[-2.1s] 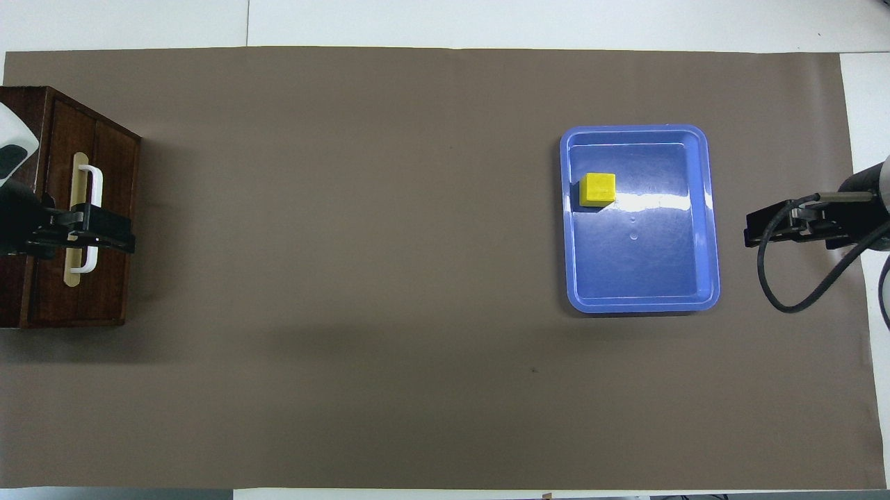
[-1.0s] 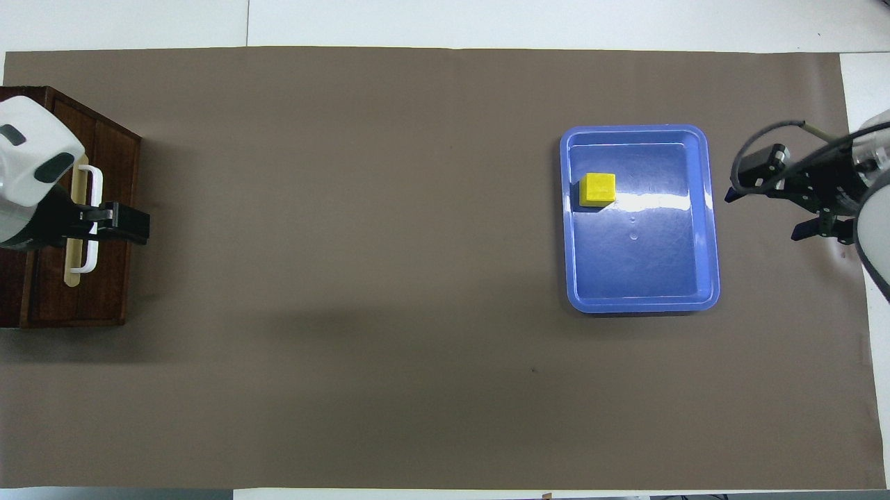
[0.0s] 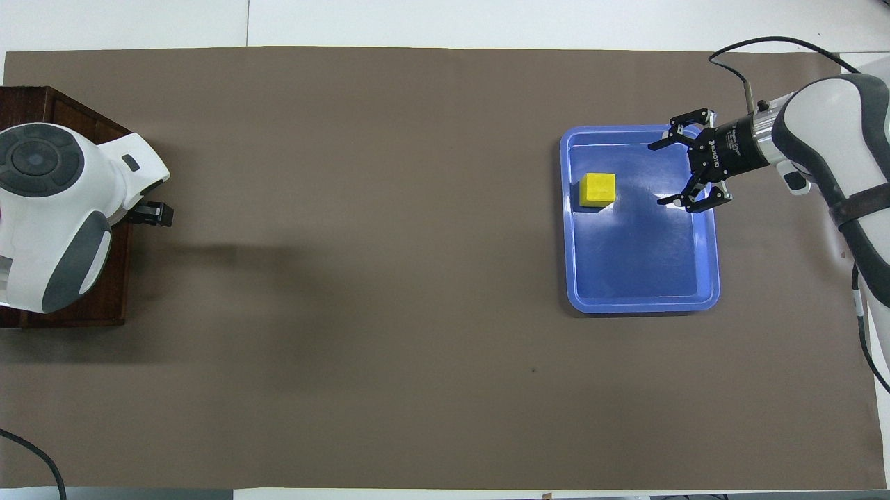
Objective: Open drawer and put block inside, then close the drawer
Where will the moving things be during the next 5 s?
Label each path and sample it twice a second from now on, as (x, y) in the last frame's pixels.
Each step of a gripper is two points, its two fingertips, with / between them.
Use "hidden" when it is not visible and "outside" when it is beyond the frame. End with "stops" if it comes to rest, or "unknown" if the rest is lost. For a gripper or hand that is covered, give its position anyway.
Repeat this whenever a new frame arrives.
wooden drawer with white handle: (42, 214) (42, 214) (58, 214) (96, 215) (109, 215) stops
robot's left gripper: (155, 220)/(89, 211) (155, 222)/(92, 213) (184, 216)/(123, 211) (242, 214)/(184, 213) (260, 218)/(203, 218) (243, 207)/(181, 209) (235, 188)/(170, 213) (222, 193)/(158, 240) (221, 194)/(160, 243) (214, 179)/(182, 247) (207, 171)/(201, 242)
robot's right gripper: (659, 199)/(651, 149) (639, 216)/(636, 169) (622, 222)/(621, 175) (605, 226)/(604, 180) (608, 226)/(607, 184) (605, 222)/(605, 183) (603, 214)/(602, 189) (602, 206)/(602, 197) (607, 220)/(604, 179) (601, 218)/(591, 172) (601, 214)/(586, 171)

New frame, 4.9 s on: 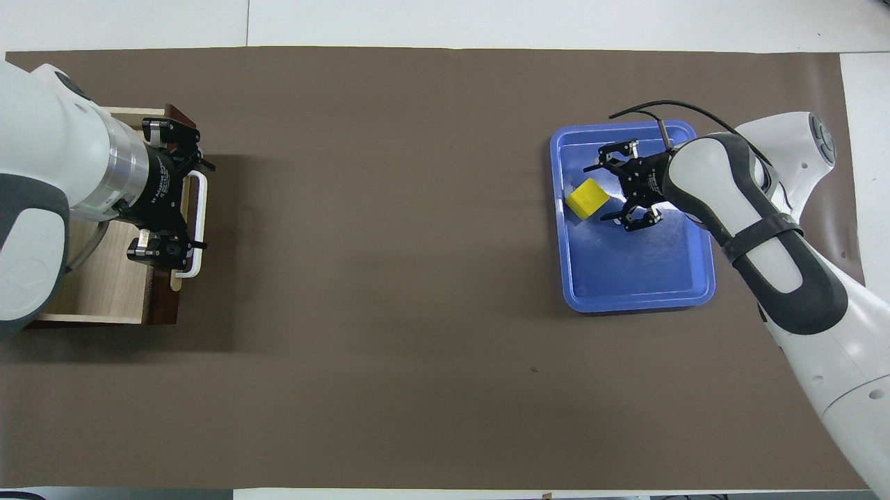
yellow block: (587, 199) (587, 199) (590, 201) (590, 201) (569, 185) (506, 186) (468, 200) (449, 207) stops
robot's left gripper: (207, 171)/(200, 242) (206, 171)/(200, 243) (207, 175)/(203, 246) (213, 178)/(211, 247) (217, 173)/(225, 240) (281, 177)/(288, 237) (355, 181)/(362, 236) (414, 167)/(424, 218) (420, 170)/(430, 221) (433, 182)/(441, 233) (434, 183)/(442, 232)
robot's right gripper: (602, 214)/(587, 171) (602, 216)/(585, 176) (596, 210)/(585, 185) (595, 210)/(585, 184) (584, 192)/(579, 162) (503, 205)/(498, 176) (476, 216)/(473, 187) (456, 223)/(453, 194) stops

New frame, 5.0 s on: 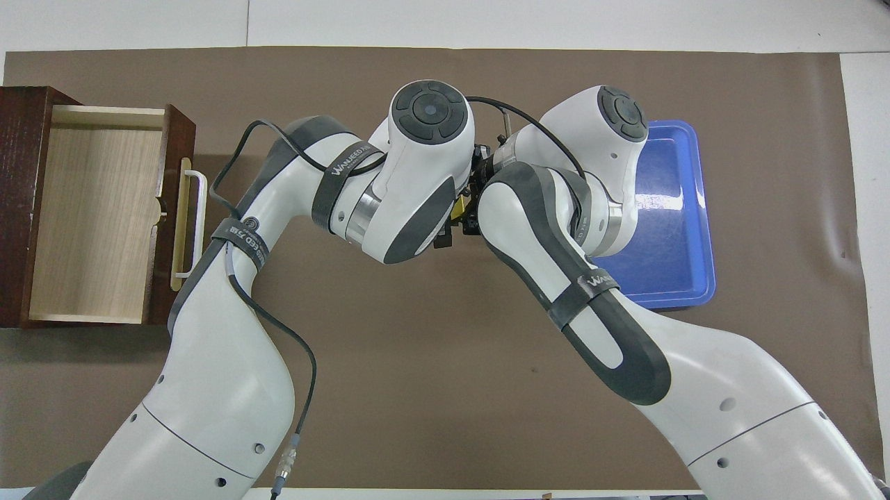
yellow block: (449, 207) (451, 208) (451, 208) (449, 211) (408, 202) (265, 191) (117, 190) (78, 204) (95, 223) (115, 236) (117, 240)
robot's left gripper: (434, 183)/(441, 232) (437, 194)/(441, 224) (437, 194)/(441, 224) (439, 197)/(443, 226) (398, 187)/(402, 217) (265, 182)/(268, 216) (101, 179)/(98, 217) (71, 185)/(68, 222) (95, 211)/(94, 245) (111, 222)/(110, 255) (98, 192)/(96, 252)
robot's right gripper: (454, 220)/(452, 191) (455, 222)/(452, 193) (455, 222)/(452, 192) (463, 223)/(460, 177) (471, 218)/(469, 171) (541, 202)/(527, 151) (665, 193)/(619, 153) (757, 213)/(686, 195) (802, 218)/(729, 221) (838, 219)/(766, 221) (836, 221)/(763, 219)

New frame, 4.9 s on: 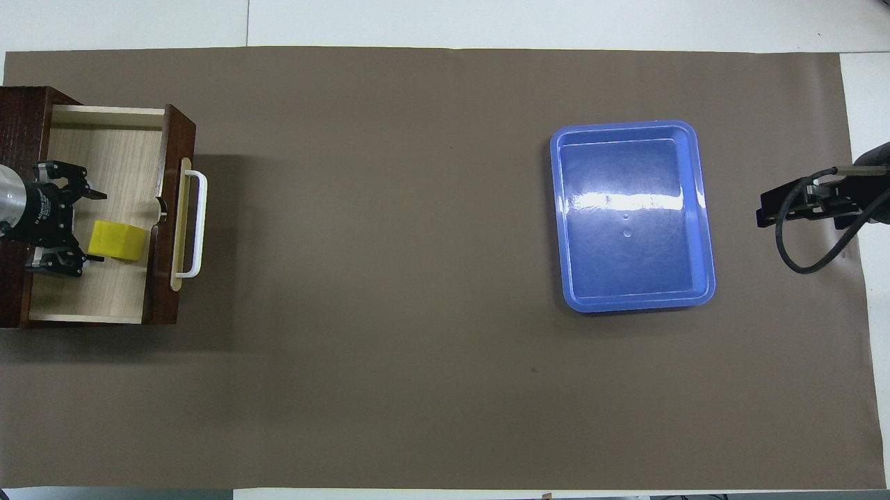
wooden drawer with white handle: (110, 215) (110, 215) (107, 215) (95, 215) (59, 214) (42, 214) stops
robot's left gripper: (101, 201)/(99, 259) (189, 176)/(183, 237) (197, 189)/(189, 244) (168, 185)/(161, 241) (99, 184)/(96, 241) (66, 189)/(63, 246) (69, 188)/(61, 247) (70, 215)/(25, 275) (104, 227)/(34, 263) (128, 233)/(56, 256) (105, 238)/(28, 253)
robot's right gripper: (836, 220)/(763, 218) (831, 223)/(759, 222) (836, 226)/(764, 223) (844, 220)/(772, 216) (839, 220)/(767, 216) (838, 219)/(766, 216) (837, 220)/(765, 217) (854, 217)/(778, 216) (856, 222)/(780, 220) (860, 223)/(783, 221) (870, 222)/(791, 220)

